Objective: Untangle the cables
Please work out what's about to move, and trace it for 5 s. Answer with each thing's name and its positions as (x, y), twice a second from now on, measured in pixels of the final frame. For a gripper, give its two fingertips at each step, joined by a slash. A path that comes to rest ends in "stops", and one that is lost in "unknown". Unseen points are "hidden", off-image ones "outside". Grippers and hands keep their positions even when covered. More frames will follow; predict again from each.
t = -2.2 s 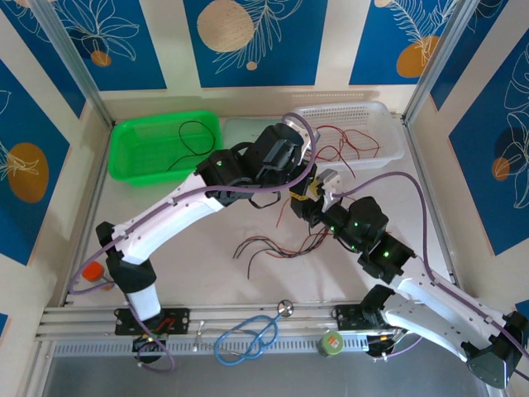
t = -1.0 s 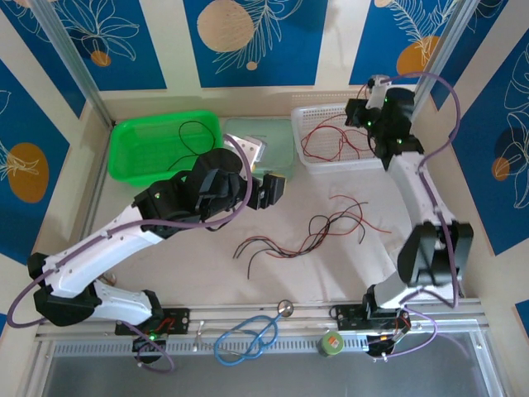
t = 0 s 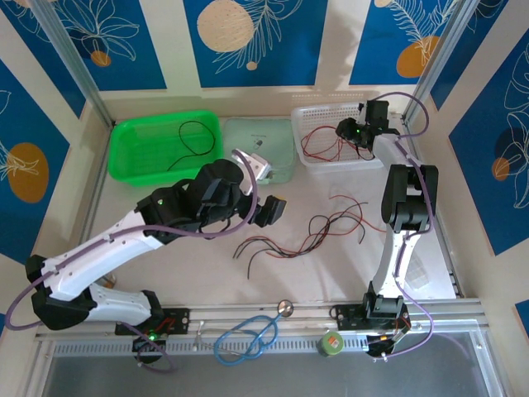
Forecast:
black cable: (302, 234) (302, 234) (302, 234) (302, 234) (302, 234) (302, 230) (304, 219) (305, 209) (268, 179) (221, 144) (190, 133)
red cable: (312, 234) (312, 234) (312, 234) (312, 234) (312, 234) (315, 234) (323, 233) (331, 233) stops
black cable: (290, 240) (290, 240) (290, 240) (290, 240) (290, 240) (292, 240) (298, 240) (303, 241) stops
black cable: (307, 241) (307, 241) (307, 241) (307, 241) (307, 241) (309, 242) (316, 242) (322, 242) stops
robot's left gripper: (250, 178)/(280, 198) (260, 192)/(284, 211) (288, 223)/(305, 237) (309, 242)/(319, 249) (312, 238)/(320, 243) (311, 240)/(315, 243) (318, 231)/(318, 231) (320, 203)/(320, 203) (306, 180)/(306, 180) (233, 113)/(233, 113) (199, 91)/(199, 91)
robot's right gripper: (341, 130)/(348, 134) (349, 134)/(361, 139) (336, 194)/(347, 198) (367, 219)/(370, 222) (366, 222)/(367, 223) (366, 222)/(367, 223) (359, 228)/(360, 229) (336, 228)/(339, 230) (328, 225)/(334, 230) stops

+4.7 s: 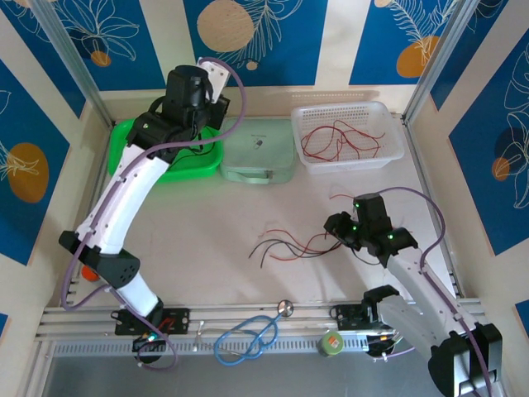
black cable: (202, 130) (182, 136) (172, 138) (173, 143) (174, 147) (175, 152) stops
red cable: (322, 231) (322, 231) (322, 231) (322, 231) (322, 231) (322, 231) (322, 231) (320, 231) (311, 217) (320, 191) (333, 159)
robot's left gripper: (214, 94)/(215, 95) (187, 103)/(188, 103) (169, 124)/(169, 124) (170, 142)/(170, 142) (171, 144)/(186, 147) (174, 118)/(196, 122) (204, 155)/(226, 161) (202, 167)/(225, 172) (212, 172)/(234, 179) (222, 181)/(243, 189) (225, 187)/(245, 196)
robot's right gripper: (328, 225)/(334, 230) (329, 228)/(335, 233) (328, 231)/(334, 236) (324, 231)/(331, 236) (324, 232)/(332, 237) (325, 233)/(335, 238) (312, 237)/(324, 243) (310, 236)/(313, 238) (309, 208)/(309, 208) (320, 176)/(321, 176) (341, 127)/(342, 127)

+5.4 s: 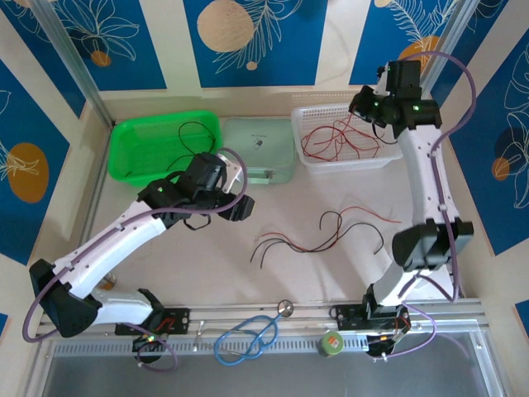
red cable: (344, 132) (341, 138) stops
red cable: (327, 229) (327, 229) (327, 229) (327, 229) (327, 229) (327, 229) (326, 229) (321, 221) (316, 211) (311, 201) (295, 196)
black cable: (303, 237) (303, 237) (303, 237) (303, 237) (303, 237) (303, 236) (303, 235) (296, 229) (288, 221) (279, 213) (282, 226)
black cable: (323, 241) (323, 241) (323, 241) (323, 241) (323, 241) (323, 241) (323, 241) (315, 235) (305, 227) (294, 218) (293, 225)
robot's left gripper: (230, 195)/(250, 204) (227, 199)/(249, 210) (224, 202)/(248, 215) (240, 216)/(260, 231) (251, 233)/(266, 247) (268, 231)/(277, 241) (277, 227)/(283, 238) (278, 230)/(280, 234) (277, 227)/(277, 227) (276, 189)/(277, 189) (270, 180)/(270, 180)
robot's right gripper: (355, 105)/(355, 106) (348, 116)/(348, 116) (346, 130)/(348, 131) (345, 138)/(356, 143) (342, 165)/(353, 169) (334, 206)/(341, 209) (342, 203)/(349, 206) (346, 203)/(353, 206) (344, 211)/(351, 215) (337, 227)/(348, 235) (310, 214)/(319, 225)

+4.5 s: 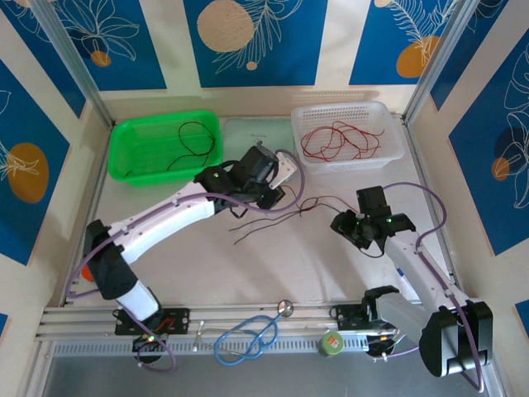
red cable: (311, 201) (295, 196) (290, 191) (286, 191) (281, 178) (246, 166) (231, 163) (271, 161) (277, 176) (295, 159) (332, 110)
black cable: (279, 213) (282, 226) (284, 226) (282, 226) (292, 222) (307, 228) (310, 236) stops
black cable: (294, 218) (293, 225) (290, 224) (289, 225) (297, 223) (316, 228) (323, 235) stops
robot's left gripper: (276, 189)/(277, 189) (270, 180)/(270, 180) (270, 181)/(270, 181) (271, 180)/(271, 180) (254, 163)/(254, 163) (224, 134)/(225, 135) (216, 128)/(218, 129) (248, 140)/(249, 141) (262, 148)/(263, 148) (246, 143)/(257, 151) (228, 149)/(250, 164)
robot's right gripper: (337, 227)/(348, 234) (310, 214)/(319, 225) (291, 208)/(298, 218) (283, 208)/(292, 214) (302, 212)/(303, 213) (333, 232)/(333, 232) (326, 229)/(336, 237) (304, 203)/(323, 200) (278, 191)/(297, 176) (298, 155)/(299, 155) (336, 102)/(337, 102)

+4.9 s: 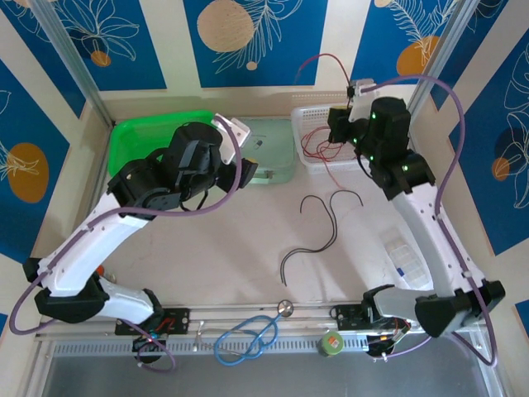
red cable: (331, 115) (338, 89) (343, 74) (337, 128) (345, 136) (345, 138) stops
black cable: (311, 236) (311, 236) (311, 236) (311, 236) (311, 236) (311, 236) (311, 236) (311, 236) (311, 236) (311, 236) (294, 227)
black cable: (322, 234) (322, 234) (322, 234) (322, 234) (322, 234) (322, 234) (322, 234) (322, 234) (322, 234) (322, 234) (307, 228)
robot's left gripper: (229, 146)/(251, 161) (228, 166)/(249, 181) (226, 178)/(254, 201) (221, 183)/(248, 207) (224, 182)/(252, 205) (223, 183)/(251, 206) (239, 188)/(261, 207) (259, 226)/(271, 240) (277, 261)/(286, 272) (282, 264)/(290, 270) (277, 258)/(278, 259)
robot's right gripper: (333, 110)/(334, 110) (349, 71)/(350, 71) (349, 61)/(350, 61) (345, 124)/(346, 124) (355, 137)/(355, 138) (349, 142)/(356, 146) (346, 136)/(362, 144) (353, 141)/(373, 151) (357, 176)/(375, 186) (357, 180)/(376, 190) (358, 182)/(376, 192)

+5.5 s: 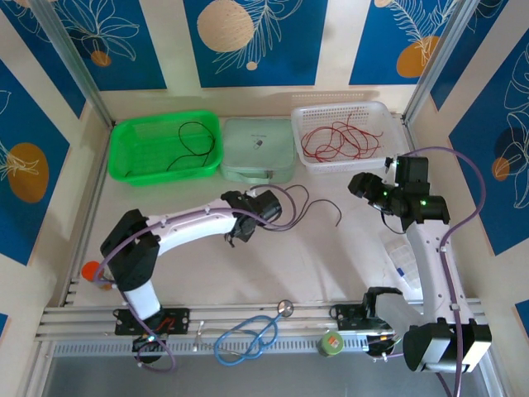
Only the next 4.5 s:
black cable: (273, 216) (272, 216) (271, 216) (269, 217) (244, 195) (218, 173) (192, 151) (183, 148) (175, 145) (167, 142)
robot's left gripper: (231, 221)/(235, 224) (244, 220)/(254, 229) (276, 225)/(282, 232) (279, 227)/(283, 232) (282, 227)/(282, 227) (278, 195)/(278, 195) (215, 119)/(215, 119) (179, 100)/(179, 100) (175, 119)/(176, 119) (170, 135)/(170, 135)
robot's right gripper: (355, 185)/(373, 195) (355, 186)/(372, 196) (359, 189)/(377, 200) (361, 191)/(379, 201) (361, 192)/(378, 202) (342, 207)/(358, 217) (310, 225)/(328, 231) (300, 233)/(318, 238) (296, 231)/(314, 235) (295, 231)/(313, 236)

